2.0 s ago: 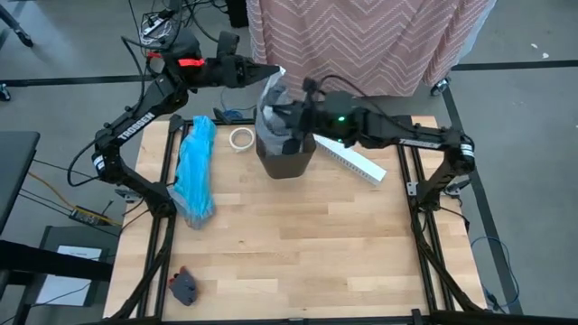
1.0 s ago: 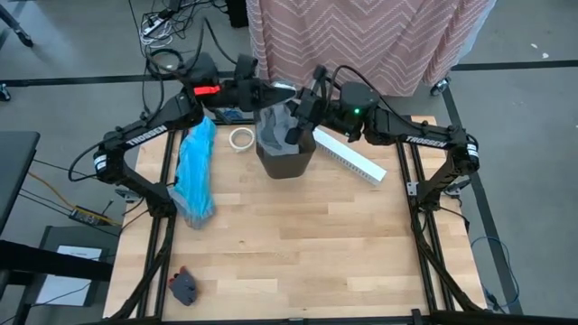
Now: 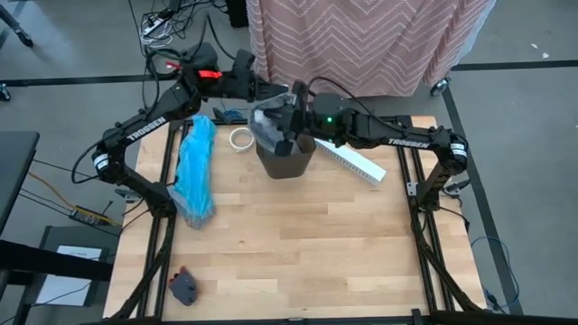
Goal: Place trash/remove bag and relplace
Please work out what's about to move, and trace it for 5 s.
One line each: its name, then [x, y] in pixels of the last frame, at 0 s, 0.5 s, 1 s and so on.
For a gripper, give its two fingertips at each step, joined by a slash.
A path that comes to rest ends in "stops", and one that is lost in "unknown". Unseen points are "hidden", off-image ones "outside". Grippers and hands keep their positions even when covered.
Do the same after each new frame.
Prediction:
robot's right gripper: [261, 110]/[261, 110] [264, 109]/[264, 109] [267, 102]/[267, 102] [269, 98]/[269, 98] [264, 113]/[264, 113] [271, 117]/[271, 117] [268, 103]/[268, 103] [270, 98]/[270, 98] [267, 102]/[267, 102] [267, 122]/[267, 122] [265, 124]/[265, 124]

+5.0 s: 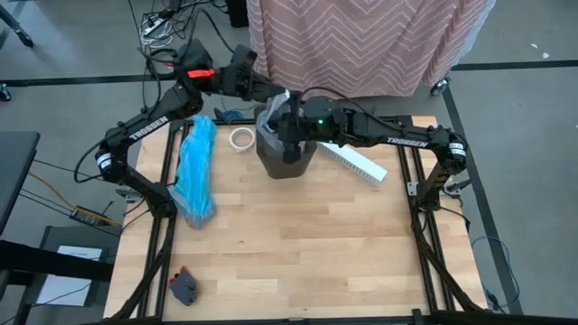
gray drawstring trash bag: [281, 125] [275, 119] [271, 115] [275, 118] [278, 121] [281, 122] [282, 123] [283, 122] [283, 122] [284, 114] [283, 100]
robot's left gripper: [283, 90]/[283, 90] [270, 74]/[270, 74] [267, 71]/[267, 71] [280, 84]/[280, 84] [285, 90]/[285, 90] [297, 96]/[297, 96] [315, 121]/[315, 121] [314, 123]/[314, 123] [311, 118]/[311, 118] [289, 96]/[289, 96] [266, 42]/[266, 42]
robot's right gripper: [265, 124]/[265, 124] [265, 117]/[265, 117] [280, 93]/[280, 93] [289, 75]/[289, 75] [287, 83]/[287, 83] [286, 79]/[286, 79] [290, 72]/[290, 72] [296, 65]/[296, 65] [299, 62]/[299, 62] [307, 56]/[307, 56] [320, 37]/[320, 37]

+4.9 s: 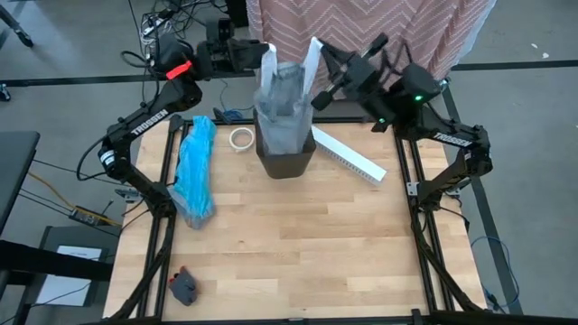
gray drawstring trash bag: [284, 103] [279, 89] [264, 95] [295, 128] [332, 175] [381, 200] [366, 194] [350, 188] [339, 189] [336, 191] [334, 197]
dark brown trash bin: [284, 142] [284, 142] [284, 142] [284, 142] [284, 142] [284, 142] [284, 142] [284, 142] [284, 141] [262, 144] [257, 145]
robot's left gripper: [268, 47]/[268, 47] [225, 13]/[225, 13] [165, 1]/[164, 1] [213, 87]/[213, 87] [329, 144]/[329, 144] [365, 167]/[365, 167] [366, 198]/[366, 198] [342, 190]/[342, 190] [325, 206]/[325, 206] [330, 203]/[330, 203] [340, 188]/[339, 190]
robot's right gripper: [317, 42]/[317, 42] [339, 40]/[339, 40] [371, 63]/[371, 63] [399, 107]/[399, 107] [398, 114]/[398, 114] [409, 91]/[409, 91] [373, 143]/[373, 143] [356, 224]/[356, 224] [347, 234]/[347, 234] [341, 238]/[341, 238] [332, 256]/[334, 244]

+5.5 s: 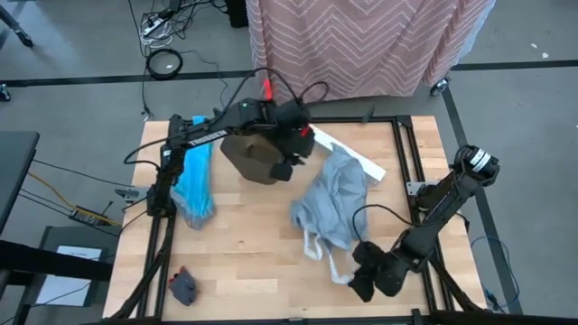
robot's left gripper: [306, 159]/[304, 165] [261, 151]/[261, 157] [217, 173]/[217, 178] [206, 194]/[207, 198] [208, 214]/[210, 218] [209, 219]/[210, 221] [224, 213]/[224, 213] [208, 214]/[209, 217] [207, 224]/[210, 233] [200, 232]/[204, 240] [200, 208]/[204, 216]
robot's right gripper: [348, 285]/[353, 276] [338, 278]/[344, 270] [334, 266]/[340, 256] [333, 264]/[339, 255] [338, 272]/[343, 262] [340, 276]/[344, 267] [335, 279]/[336, 275] [324, 273]/[325, 268] [326, 277]/[327, 268] [324, 271]/[325, 263] [325, 265]/[325, 258]

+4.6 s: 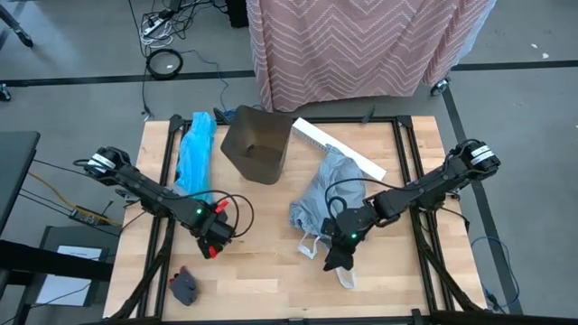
blue plastic trash bag: [194, 167] [194, 167] [194, 167] [200, 169] [228, 168] [239, 146] [234, 136] [230, 127] [265, 94] [277, 83] [265, 89]
robot's left gripper: [201, 230]/[205, 238] [199, 209]/[203, 216] [197, 212]/[198, 219] [211, 214]/[212, 214] [225, 178]/[225, 178] [208, 101]/[208, 101] [228, 93]/[228, 93] [238, 97]/[238, 97] [236, 75]/[236, 75] [233, 72]/[233, 73] [214, 83]/[214, 83]
robot's right gripper: [324, 270]/[326, 263] [324, 265]/[325, 257] [325, 264]/[325, 256] [324, 264]/[324, 258] [291, 226]/[289, 221] [284, 141]/[283, 129] [262, 121]/[263, 103] [249, 100]/[251, 94] [295, 47]/[295, 47] [306, 42]/[306, 42] [293, 58]/[293, 58]

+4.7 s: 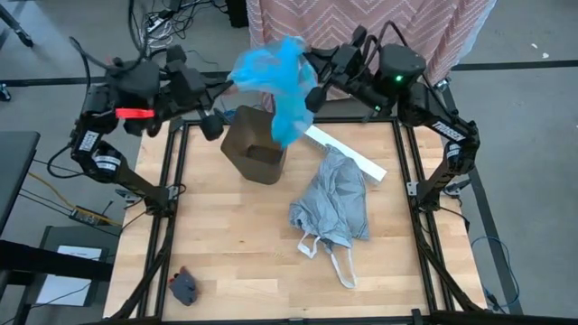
blue plastic trash bag: [278, 82] [258, 93] [244, 99] [236, 103] [236, 111] [249, 127] [255, 139] [255, 146] [256, 153] stops
robot's left gripper: [233, 82]/[233, 82] [202, 80]/[202, 80] [199, 88]/[199, 89] [194, 101]/[194, 102] [175, 93]/[175, 93] [203, 126]/[203, 126] [206, 151]/[206, 151] [202, 165]/[202, 165] [207, 173]/[207, 173] [196, 170]/[196, 170] [197, 174]/[197, 174]
robot's right gripper: [302, 48]/[302, 48] [285, 63]/[285, 63] [264, 76]/[264, 76] [261, 81]/[261, 81] [252, 80]/[252, 80] [278, 105]/[278, 105] [296, 128]/[296, 128] [311, 146]/[311, 146] [310, 164]/[310, 164] stops

